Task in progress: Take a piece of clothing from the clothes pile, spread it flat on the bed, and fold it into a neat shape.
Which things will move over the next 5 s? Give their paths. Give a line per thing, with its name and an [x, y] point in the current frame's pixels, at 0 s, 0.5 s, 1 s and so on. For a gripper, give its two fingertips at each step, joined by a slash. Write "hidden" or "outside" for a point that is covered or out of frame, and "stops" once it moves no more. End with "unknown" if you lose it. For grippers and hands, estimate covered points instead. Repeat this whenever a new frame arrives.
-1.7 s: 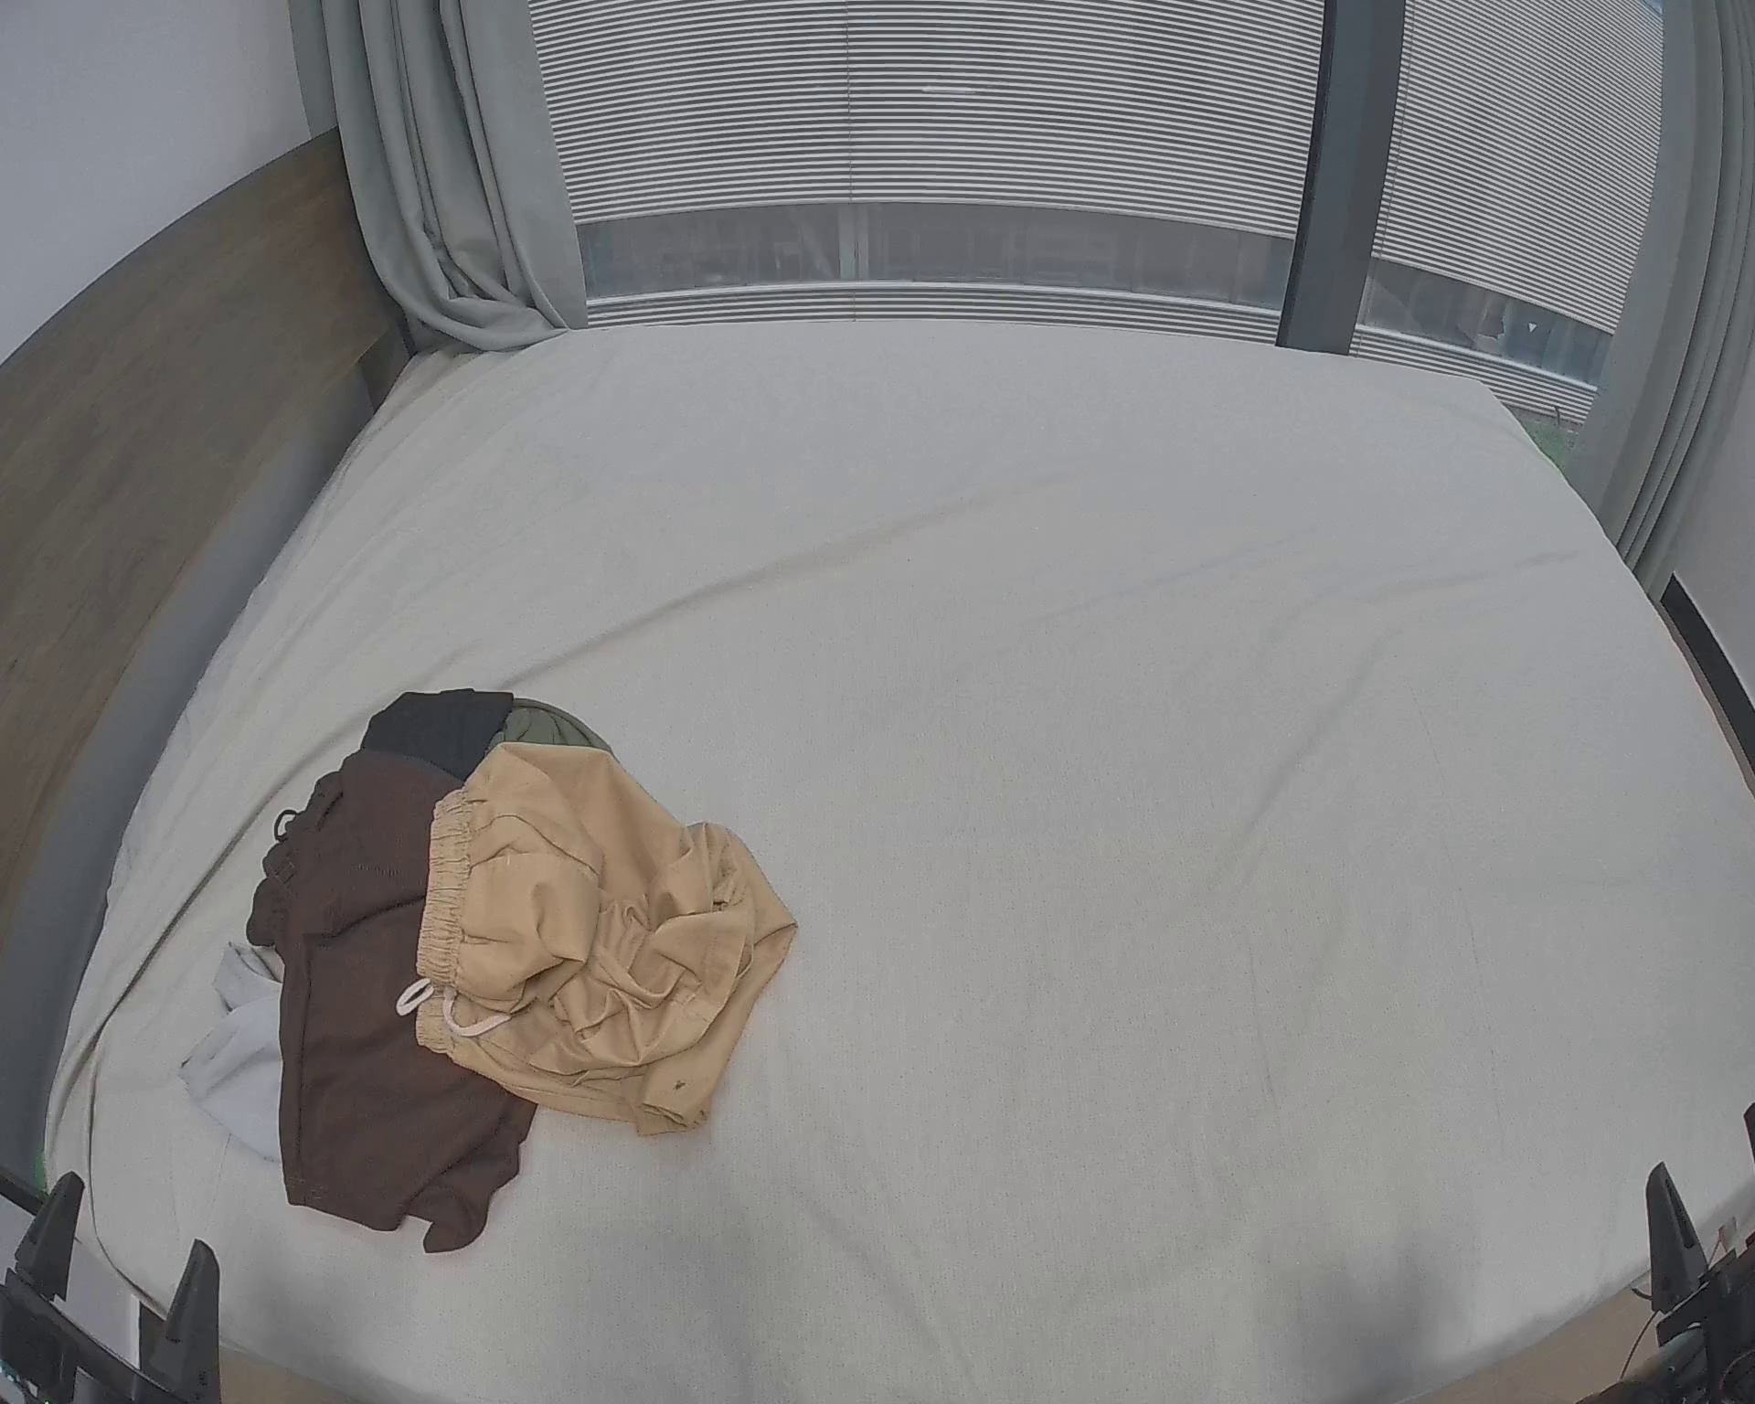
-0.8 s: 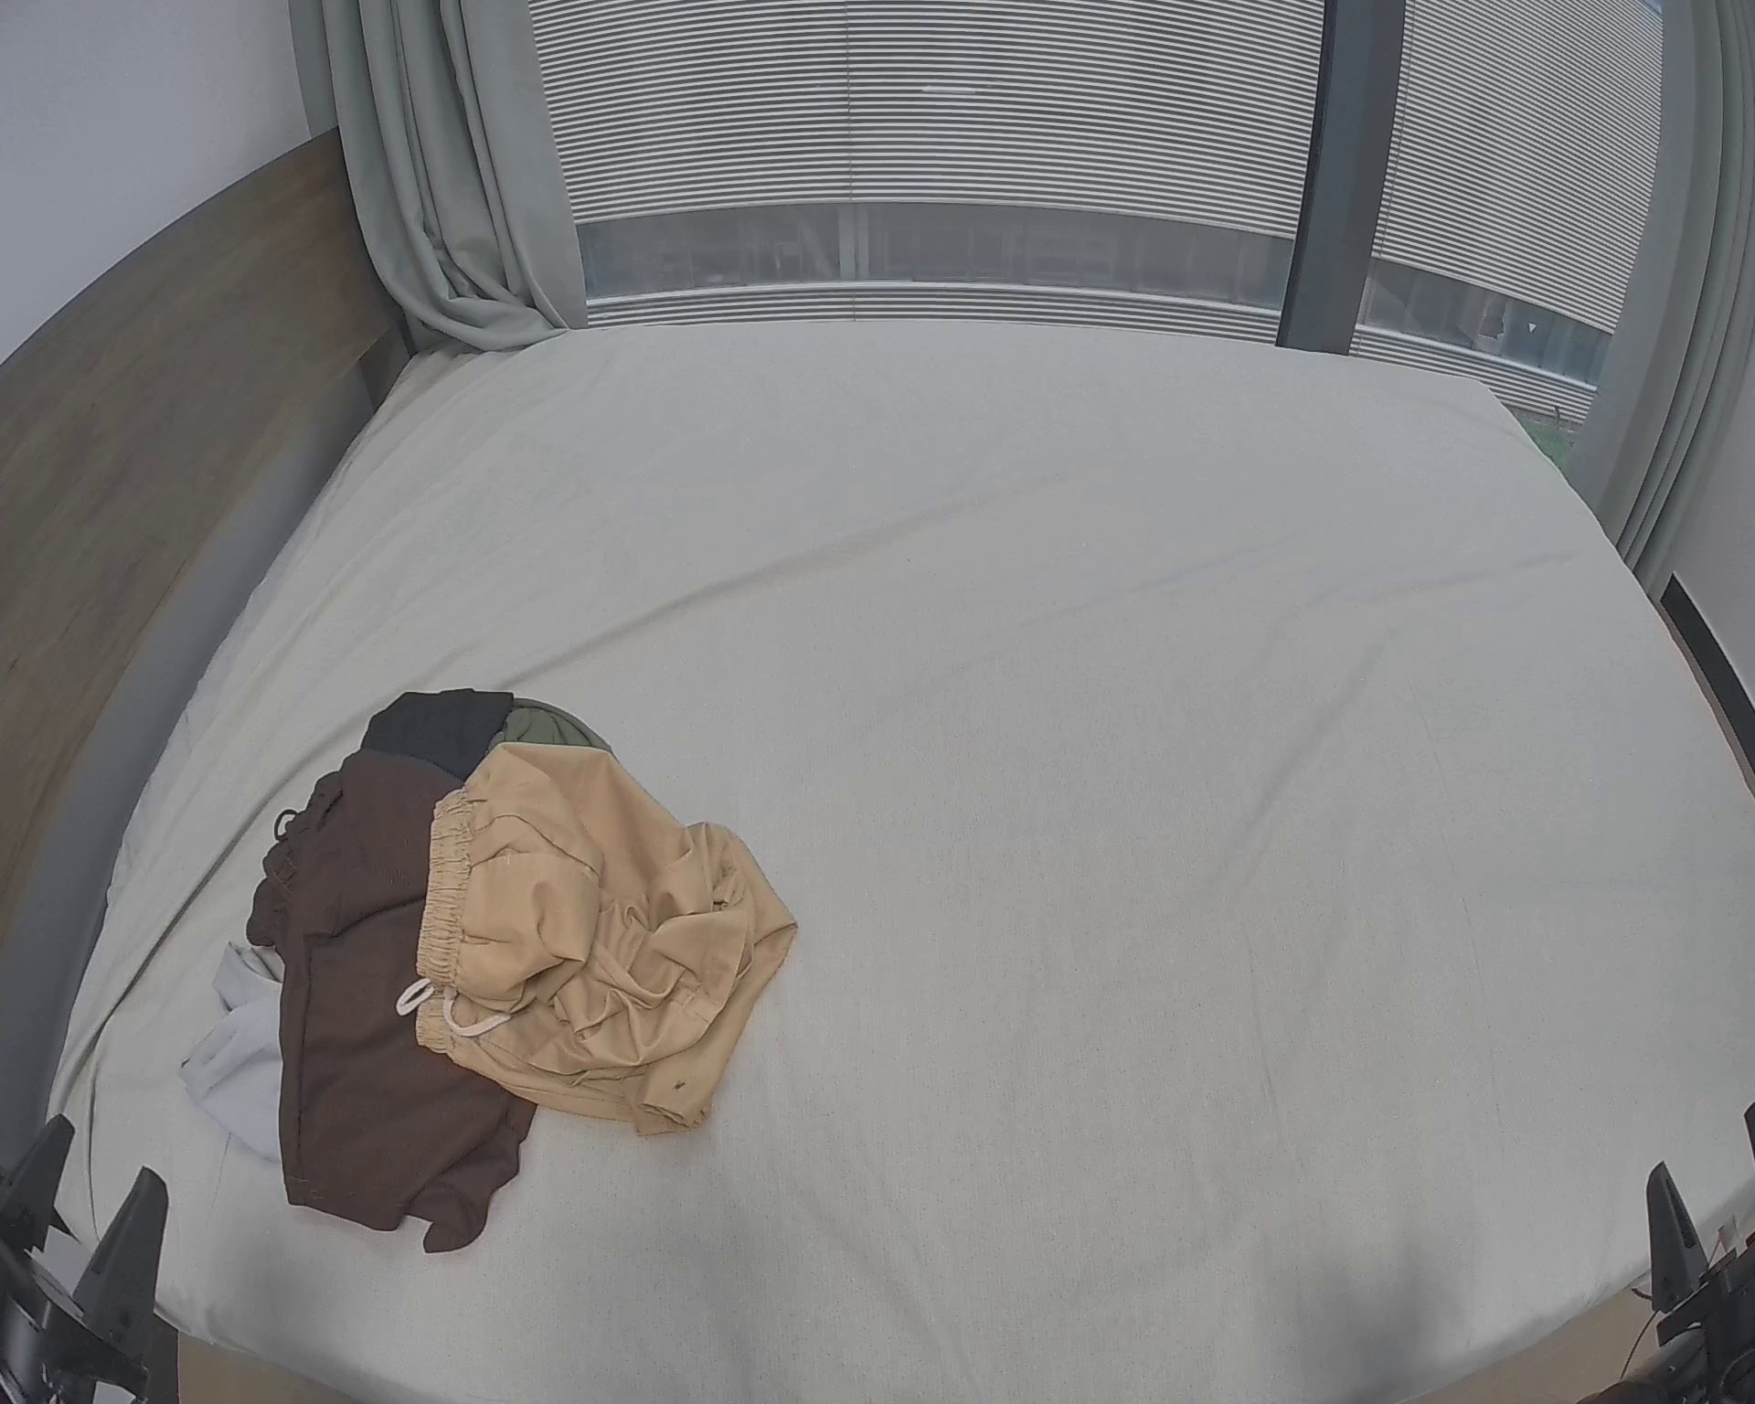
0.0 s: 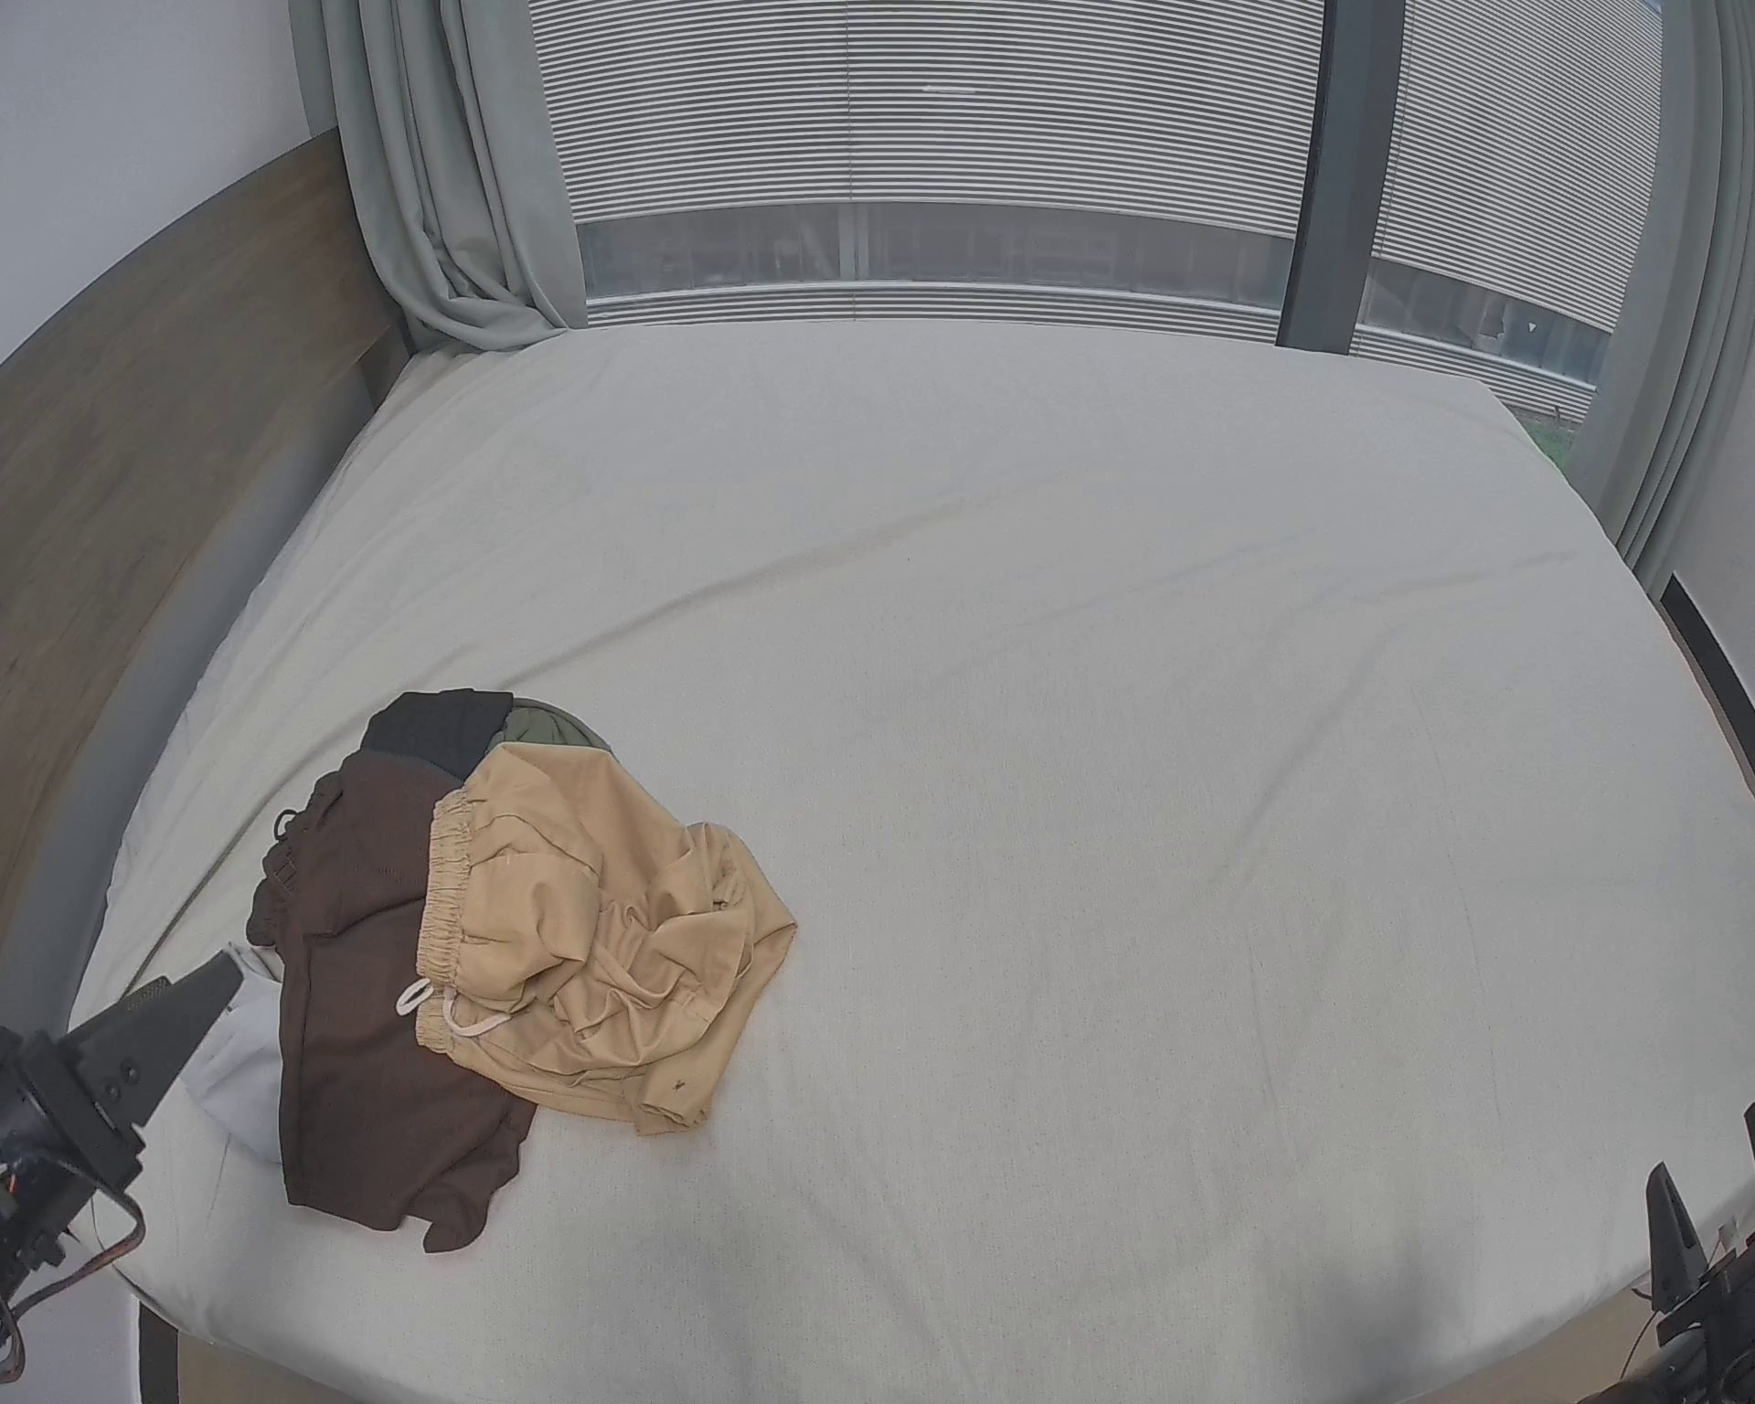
robot's left gripper: [165, 983]/[224, 966] [240, 922]/[312, 868] [288, 894]/[357, 829] [346, 888]/[418, 825] [383, 888]/[456, 830] [425, 878]/[498, 823] [465, 871]/[536, 815] [498, 869]/[566, 815] [528, 861]/[532, 858] [508, 848]/[512, 844] [497, 823]/[500, 819]

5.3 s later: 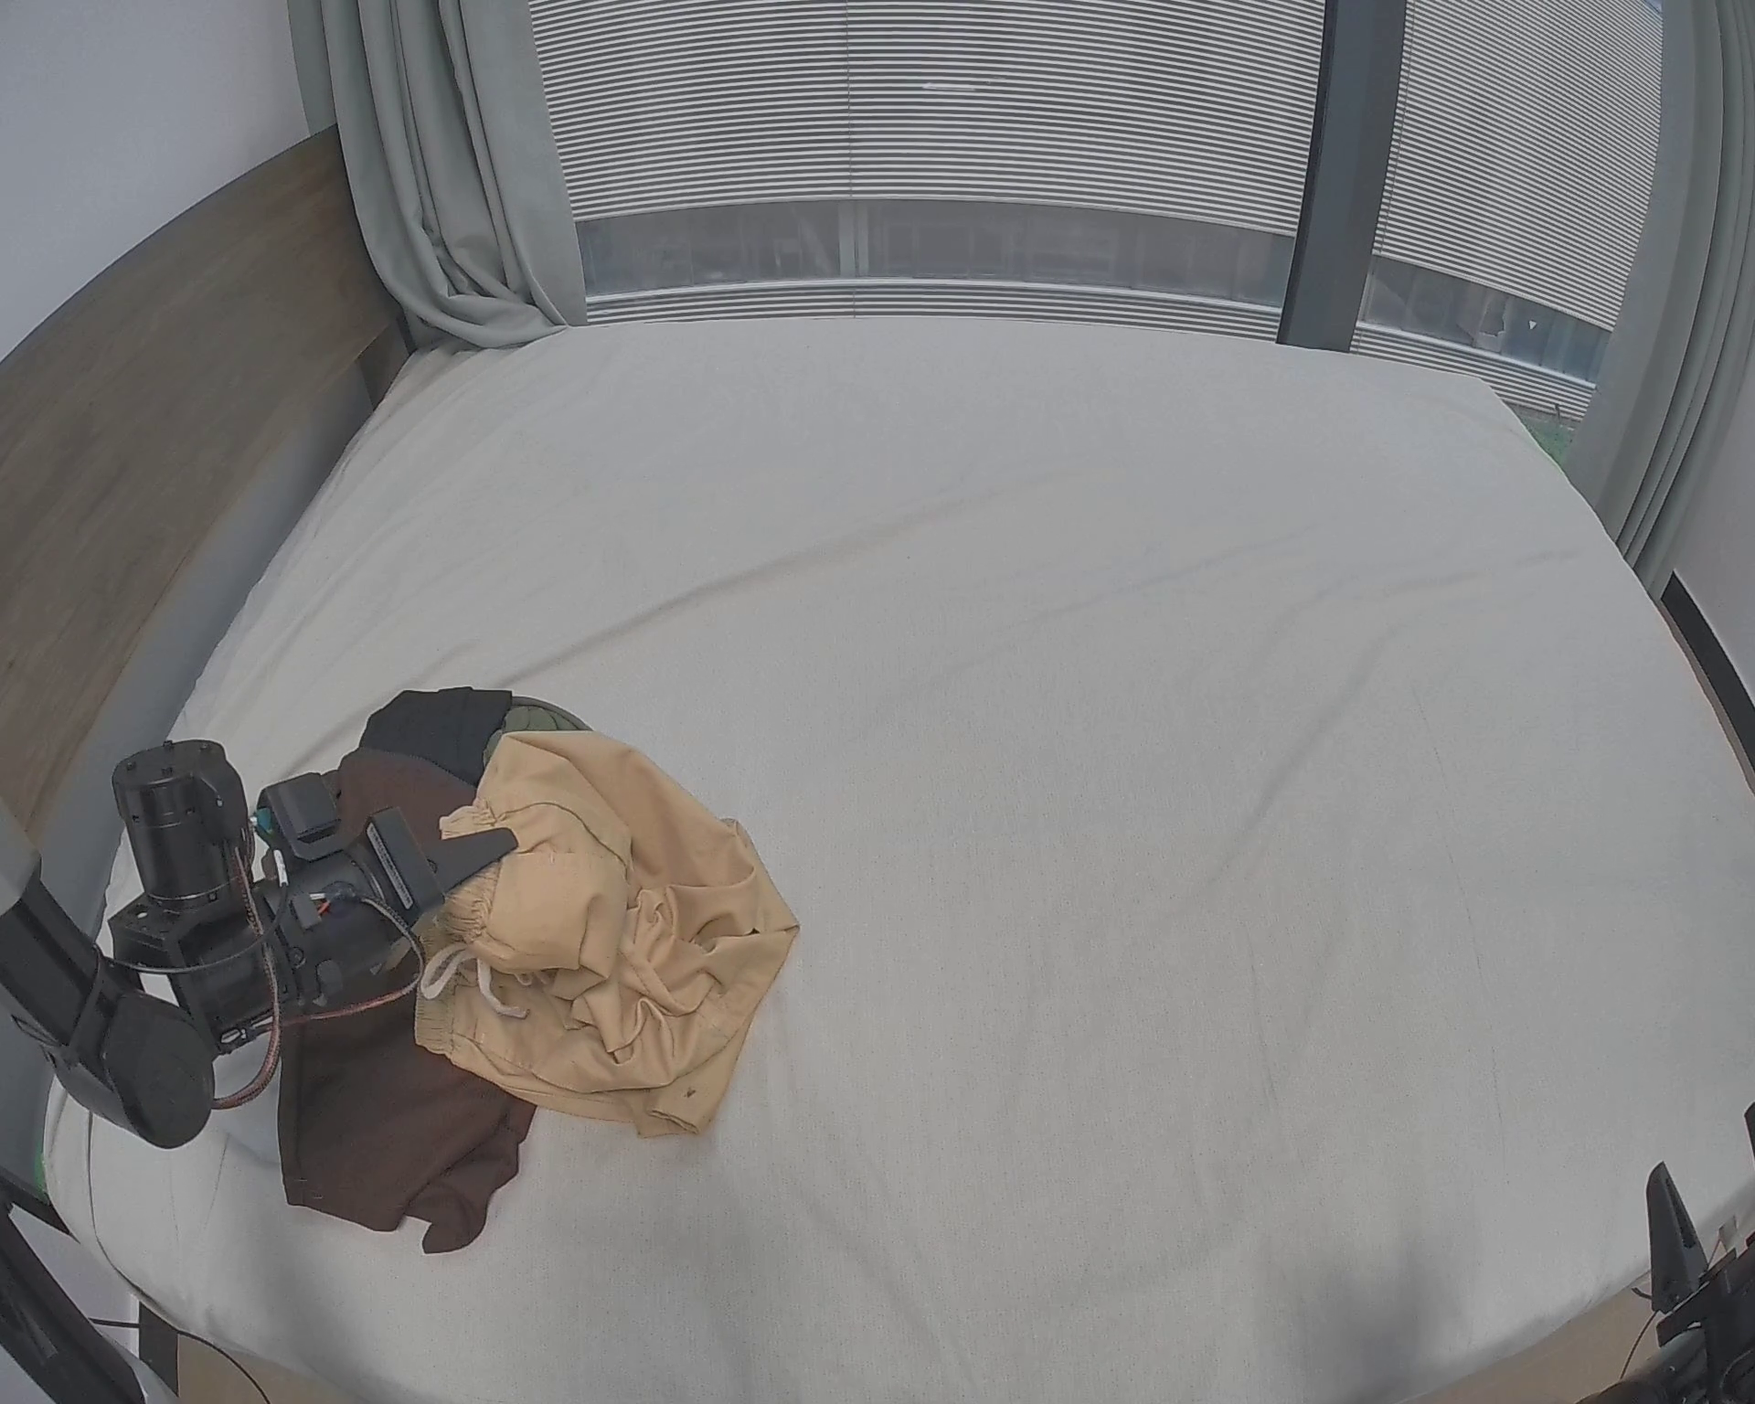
tan drawstring shorts: [601, 932] [606, 935] [617, 924] [642, 913] [700, 892] [759, 871] [817, 850] [878, 838] [919, 834] [948, 835] [976, 836]
robot's left gripper: [506, 840]/[509, 836] [524, 839]/[528, 834] [539, 732]/[541, 725] [519, 645]/[519, 636] [572, 551]/[571, 540] [665, 513]/[664, 501] [742, 461]/[742, 448] [841, 457]/[842, 443] [934, 442]/[936, 428] [988, 443]/[990, 429] [1020, 456]/[1022, 442]

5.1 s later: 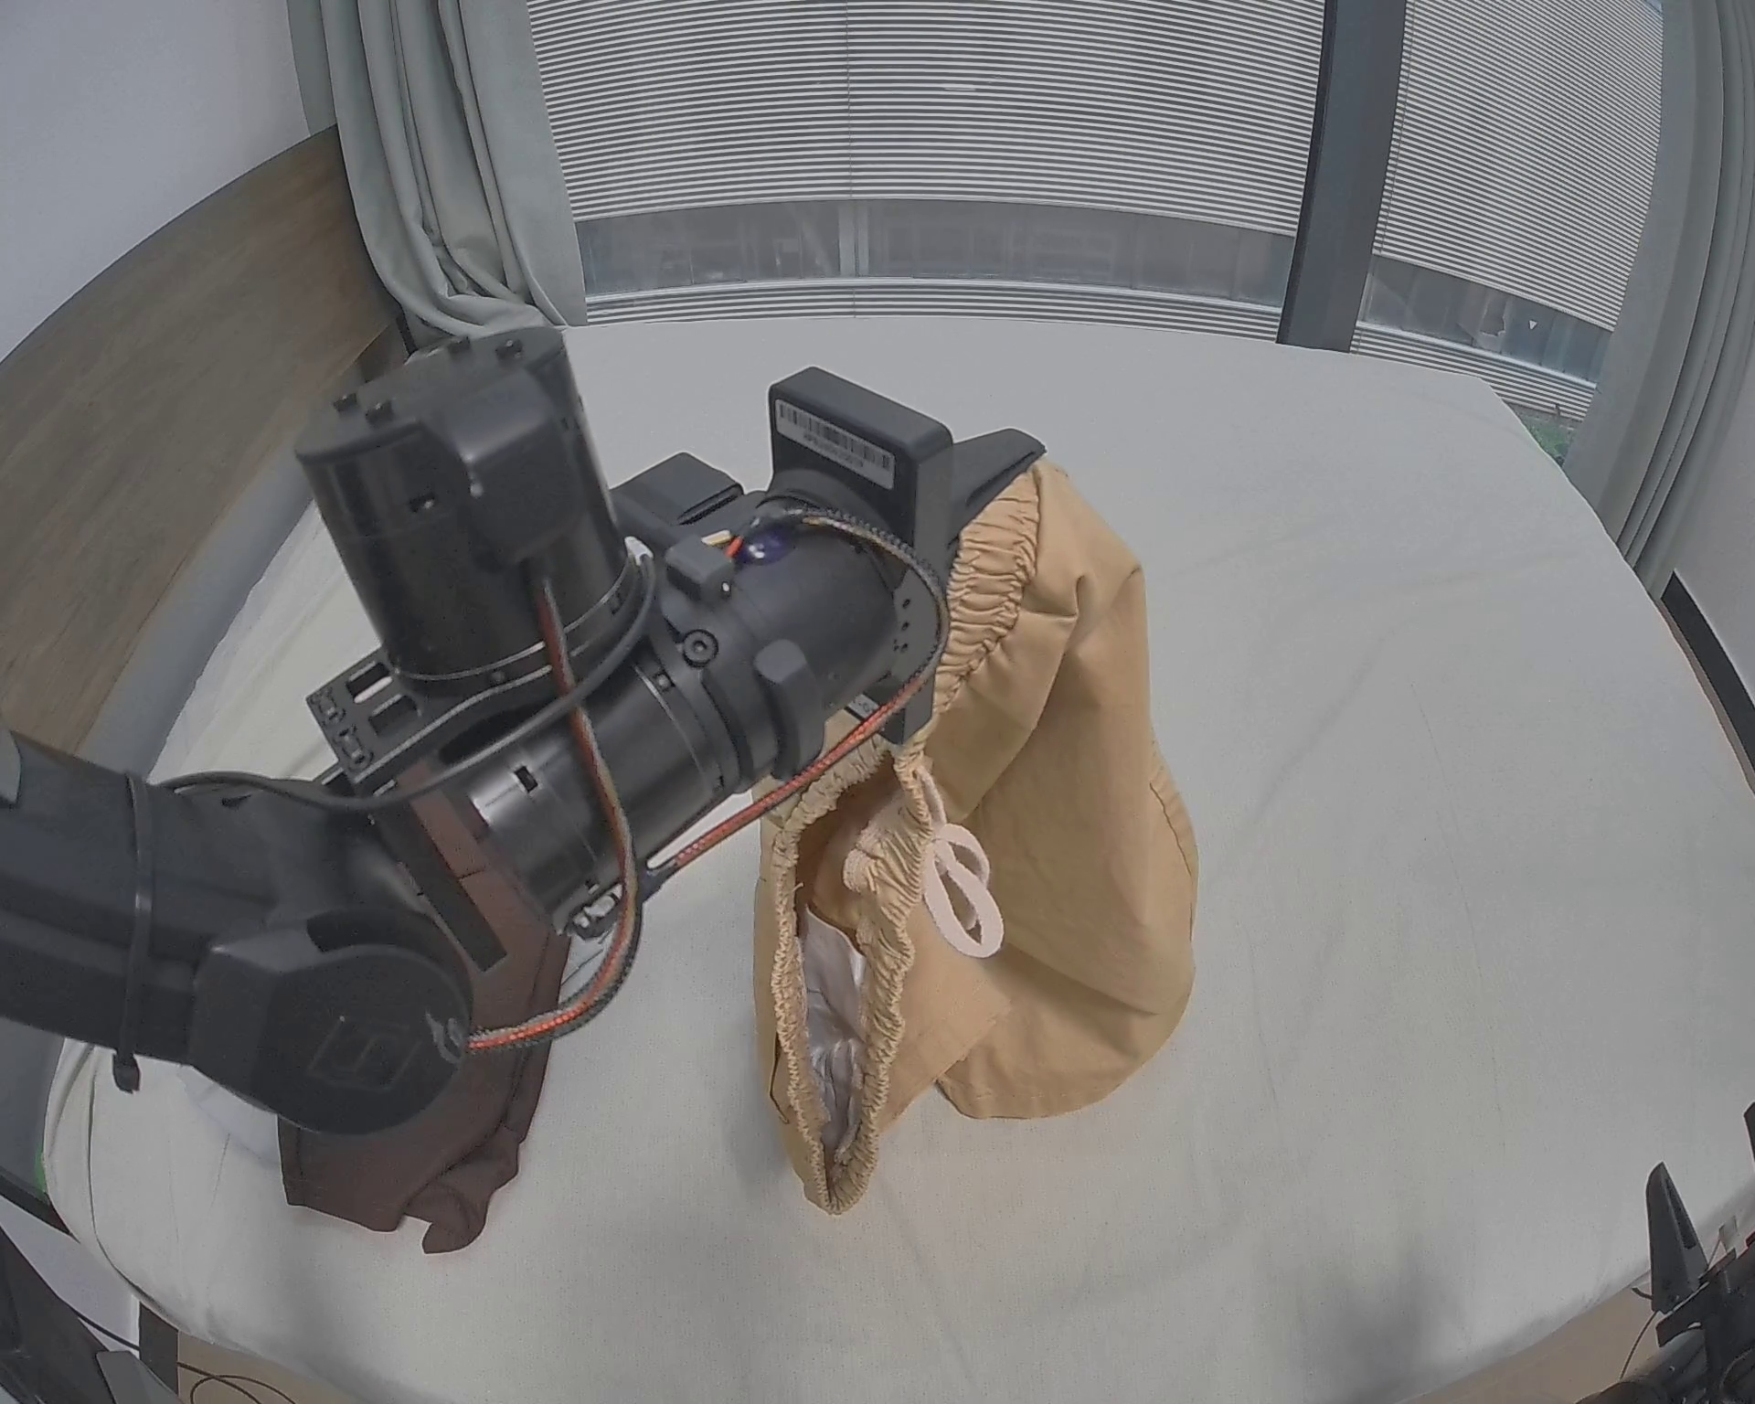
tan drawstring shorts: [982, 836] [1008, 833] [1051, 822] [1162, 777] [1148, 797] [1055, 853] [983, 885] [924, 919] [883, 951] [883, 979] [883, 984]
robot's left gripper: [1029, 456]/[1031, 442] [1064, 462]/[1066, 448] [1137, 438]/[1140, 424] [1240, 344]/[1241, 327] [1253, 390]/[1252, 373] [1048, 491]/[1047, 476] [904, 538]/[903, 524] [756, 597]/[755, 585] [647, 706]/[647, 697] [644, 833]/[647, 828] [646, 862]/[649, 857]
robot's right gripper: [1665, 1159]/[1753, 1104] [1665, 1159]/[1753, 1104] [1665, 1159]/[1753, 1104] [1665, 1159]/[1753, 1104] [1665, 1159]/[1753, 1104] [1665, 1159]/[1753, 1103] [1665, 1159]/[1753, 1103] [1665, 1159]/[1753, 1104] [1665, 1160]/[1753, 1103] [1663, 1161]/[1753, 1103] outside

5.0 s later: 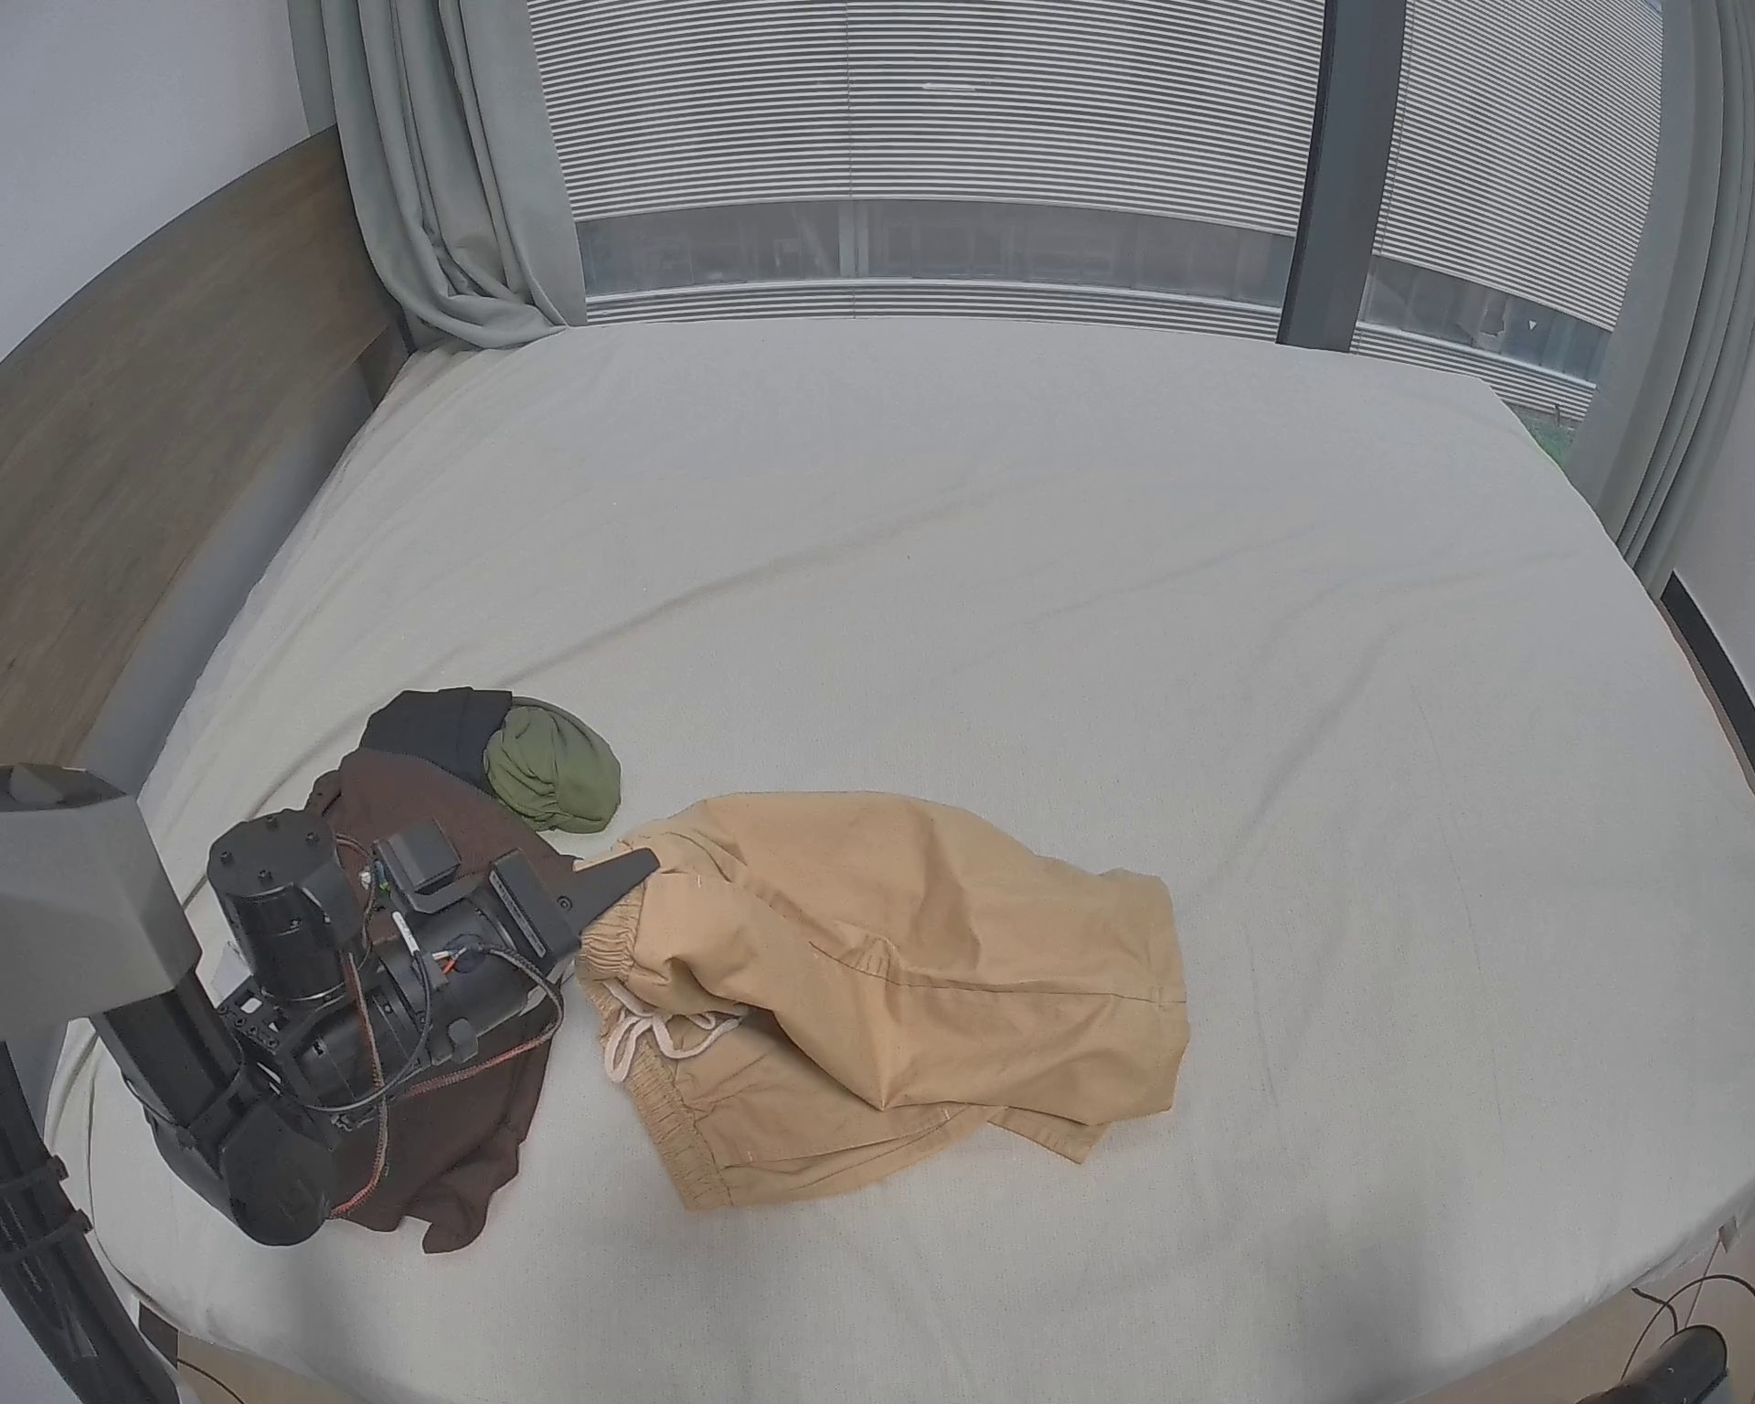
robot's left gripper: [646, 862]/[649, 857] [640, 859]/[643, 855] [624, 824]/[627, 820] [595, 824]/[598, 820] [596, 853]/[599, 848] [595, 868]/[598, 864] [605, 894]/[608, 890] stops
robot's right gripper: outside [1731, 751]/[1728, 748] [1381, 686]/[1435, 683] [1224, 788]/[1303, 779] [1184, 832]/[1261, 836] [1151, 904]/[1230, 908] [1133, 944]/[1210, 949] [1104, 963]/[1181, 970] [1076, 988]/[1150, 999] [1069, 973]/[1133, 988] [1034, 979]/[1100, 991]

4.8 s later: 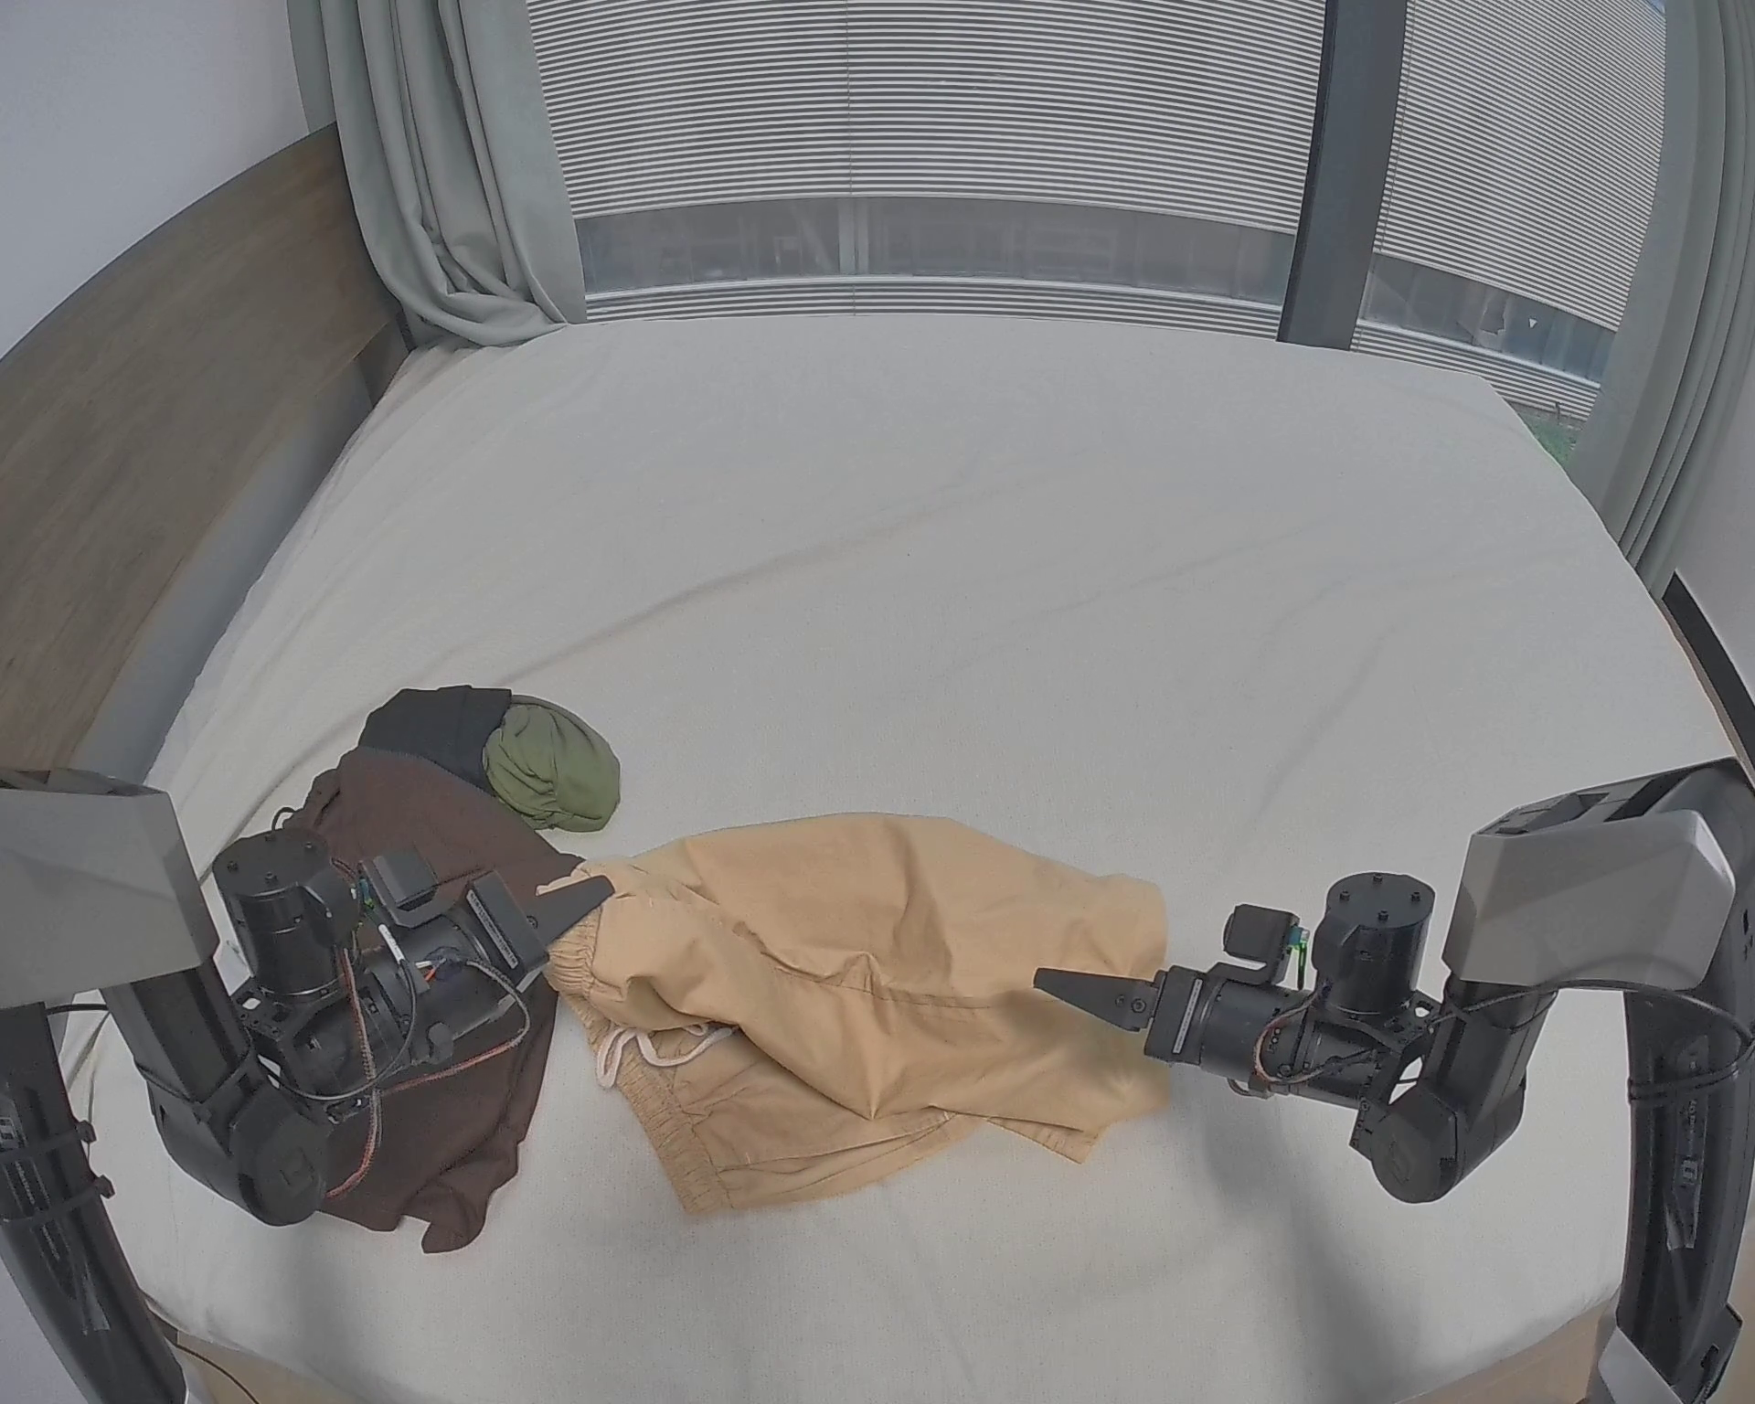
tan drawstring shorts: [867, 998] [867, 998] [865, 991] [865, 975] [875, 951] [879, 946] [883, 936] [888, 924] [892, 912] [898, 902] [905, 892]
robot's left gripper: [602, 888]/[605, 884] [602, 883]/[606, 879] [602, 871]/[605, 868] [596, 801]/[599, 797] [589, 776]/[593, 774] [586, 779]/[590, 777] [581, 761]/[584, 759] [575, 747]/[579, 746] [569, 734]/[574, 733] [568, 735]/[572, 735] [551, 737]/[555, 738]
robot's right gripper: [1044, 969]/[1110, 983] [1038, 991]/[1098, 1001] [1078, 987]/[1081, 988] [1111, 922]/[1114, 922] [1151, 858]/[1154, 858] [1165, 835]/[1168, 835] [1190, 804]/[1192, 804] [1212, 783]/[1215, 783] [1232, 769]/[1235, 768] [1262, 743]/[1265, 743] [1298, 709]/[1300, 709]

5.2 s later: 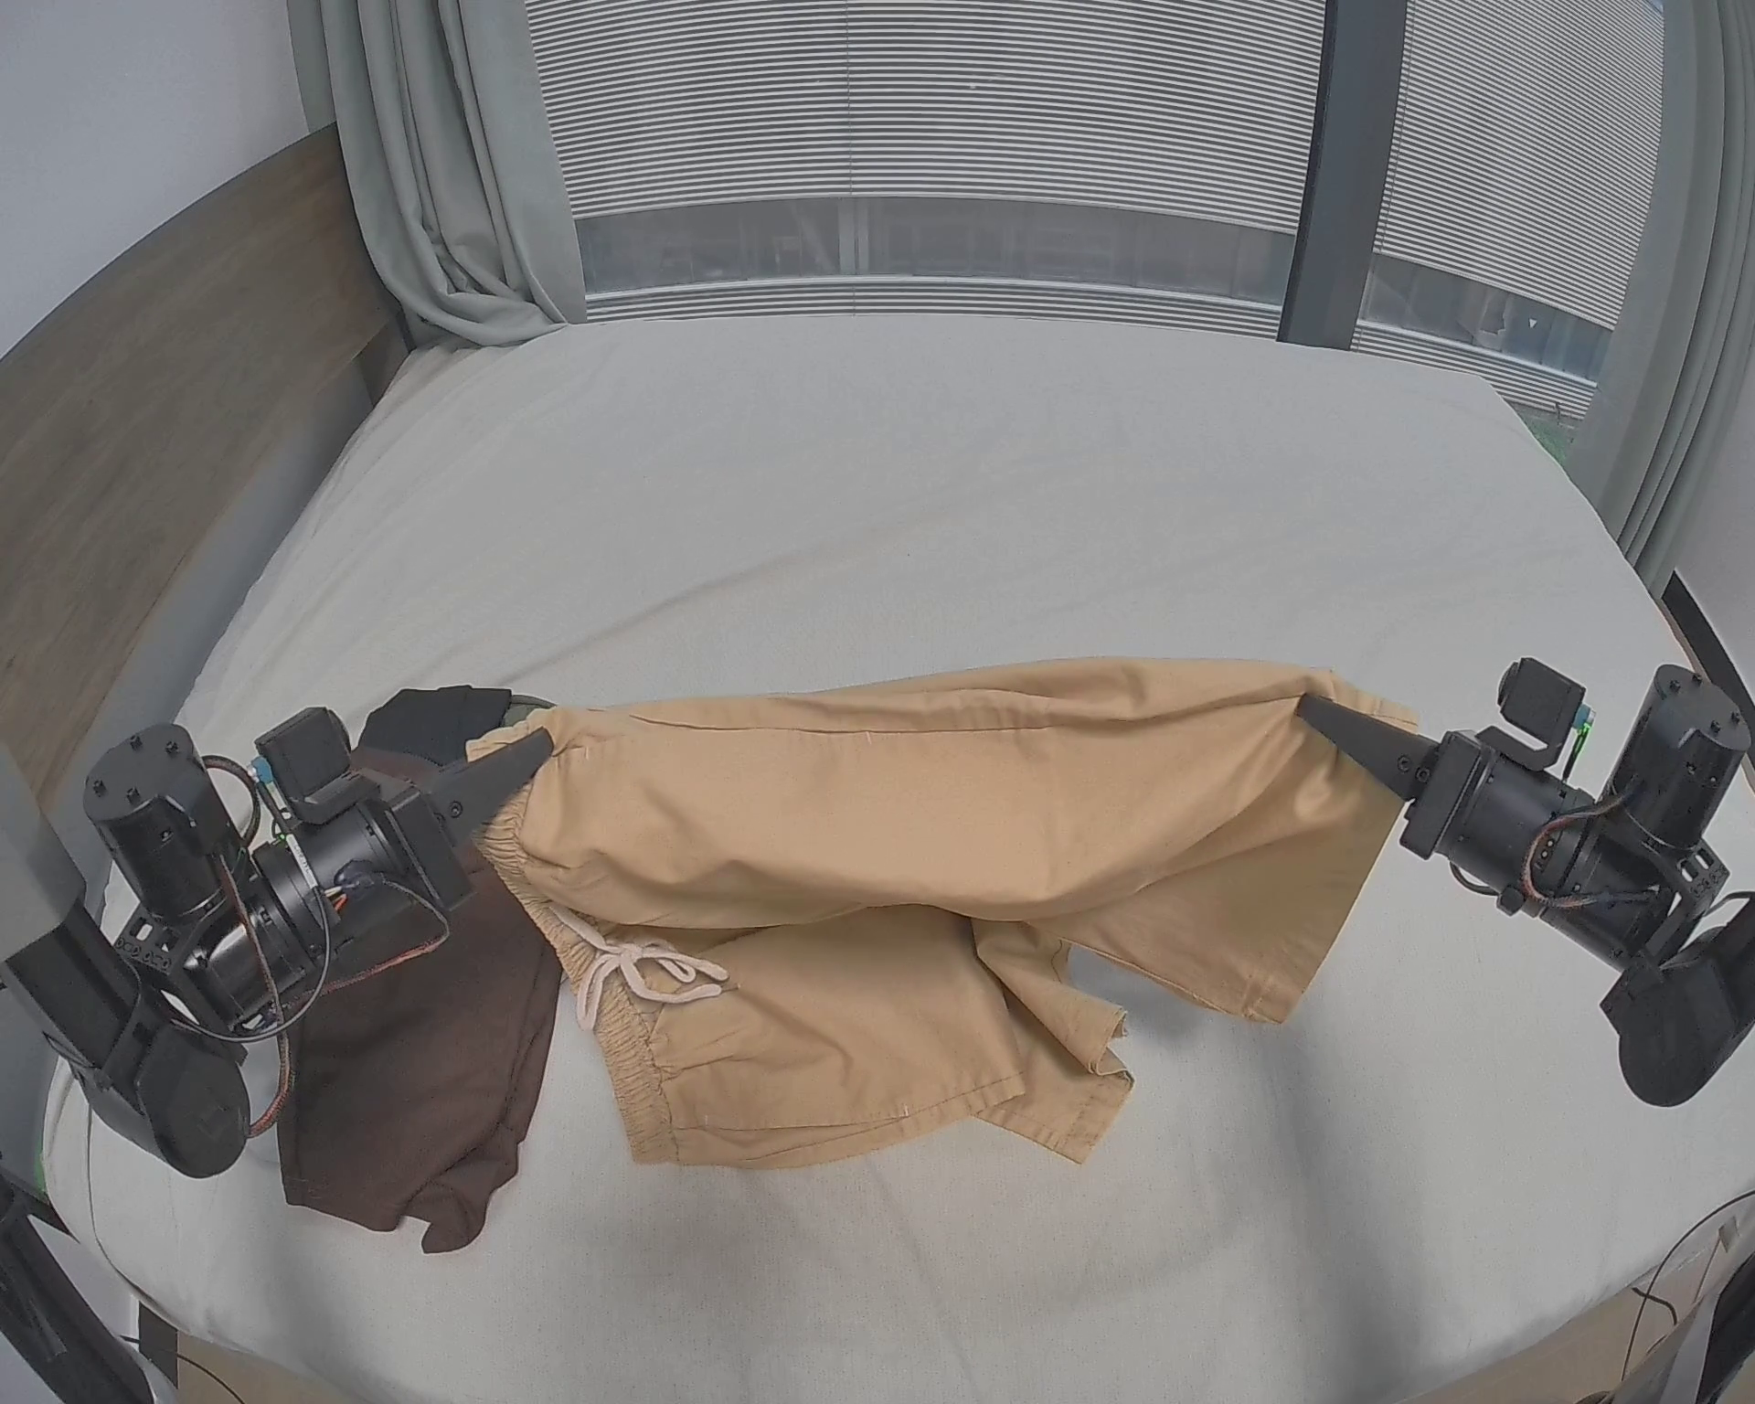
tan drawstring shorts: [908, 888] [902, 882] [897, 875] [888, 855] [887, 844] [888, 845] [886, 849] [883, 855] [872, 866] [850, 899] [850, 908]
robot's left gripper: [538, 737]/[542, 737] [525, 721]/[530, 722] [519, 710]/[523, 711] [523, 677]/[528, 676] [550, 651]/[555, 650] [572, 648]/[576, 647] [581, 648]/[585, 647] [588, 651]/[593, 650] [563, 663]/[628, 641] [561, 698]/[634, 662] [543, 759]/[616, 721]
robot's right gripper: [1309, 698]/[1311, 698] [1328, 687]/[1331, 687] [1305, 695]/[1308, 696] [1262, 641]/[1265, 641] [1224, 617]/[1227, 618] [1209, 615]/[1213, 616] [1191, 619]/[1193, 620] [1180, 632]/[1183, 632] [1155, 625]/[1200, 638] [1156, 723]/[1221, 740] [1136, 807]/[1207, 826]

